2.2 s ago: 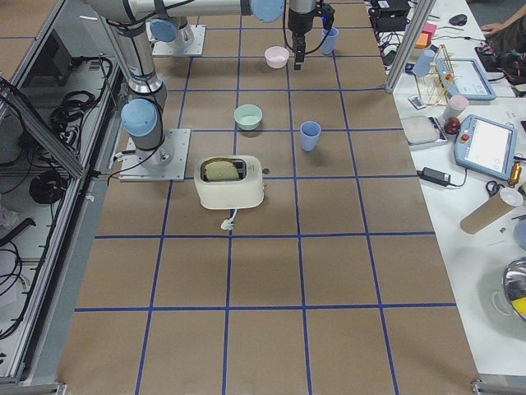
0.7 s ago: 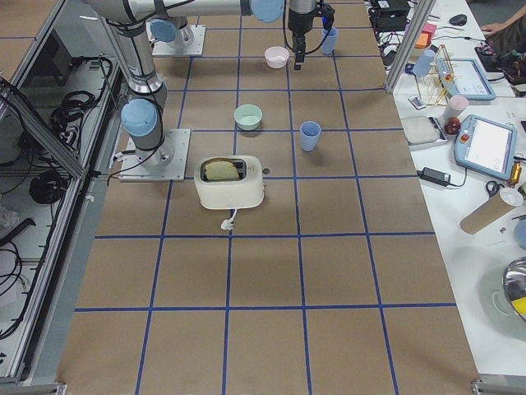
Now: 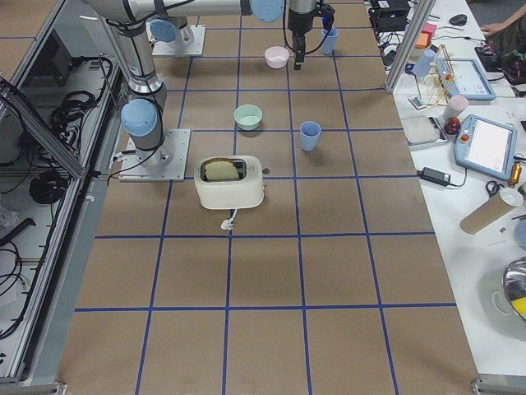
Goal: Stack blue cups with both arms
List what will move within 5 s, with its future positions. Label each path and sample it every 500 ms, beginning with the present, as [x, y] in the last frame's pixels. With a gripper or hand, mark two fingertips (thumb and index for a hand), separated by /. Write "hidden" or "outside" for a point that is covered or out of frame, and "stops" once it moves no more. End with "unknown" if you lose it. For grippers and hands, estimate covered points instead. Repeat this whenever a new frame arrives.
blue cup: [329, 41] [329, 41] [329, 41] [329, 41] [329, 41] [316, 54] [301, 69] [291, 75] [286, 76] stops
robot's left gripper: outside outside/[304, 9] [325, 15]/[327, 27] [327, 27]/[329, 39] [325, 34]/[326, 39] [327, 38]/[328, 38] [307, 65]/[307, 66] [287, 73]/[287, 73] [286, 73]/[286, 73] [290, 63]/[292, 69] [294, 26]/[298, 37]

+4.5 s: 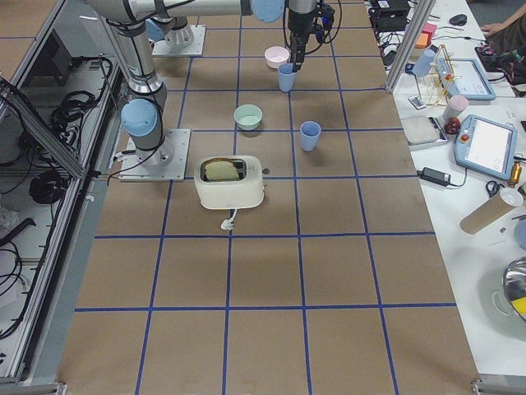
blue cup: [310, 136] [310, 136] [310, 136] [310, 136] [310, 136] [310, 129] [310, 121] [307, 106] [296, 68] [292, 63] [289, 64]
robot's left gripper: [290, 61]/[292, 68] [294, 23]/[298, 34] outside/[294, 1] outside stops
robot's right gripper: [296, 53]/[297, 69] [297, 57]/[298, 73] [304, 86]/[302, 103] [307, 120]/[306, 138] [307, 133]/[305, 148] [307, 138]/[306, 147] [309, 137]/[309, 138] [311, 105]/[311, 106] [297, 65]/[297, 65] [286, 55]/[286, 56] [286, 56]/[286, 57]

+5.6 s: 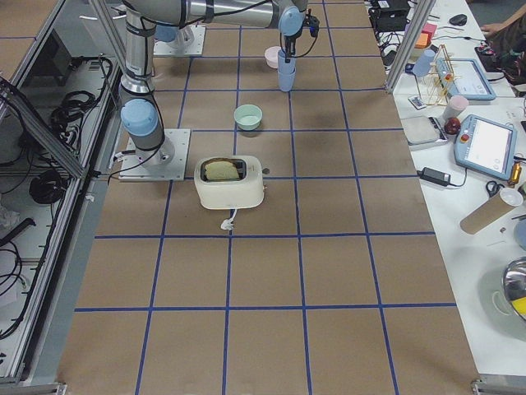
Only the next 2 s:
human hand: [484, 34]/[480, 29] [484, 34]/[480, 29] [489, 28]/[482, 27] [498, 19]/[486, 22] [505, 11]/[489, 19]
robot's right gripper: [287, 60]/[288, 62] [294, 55]/[295, 67] [301, 56]/[301, 72] [290, 57]/[292, 74] [290, 58]/[292, 74]

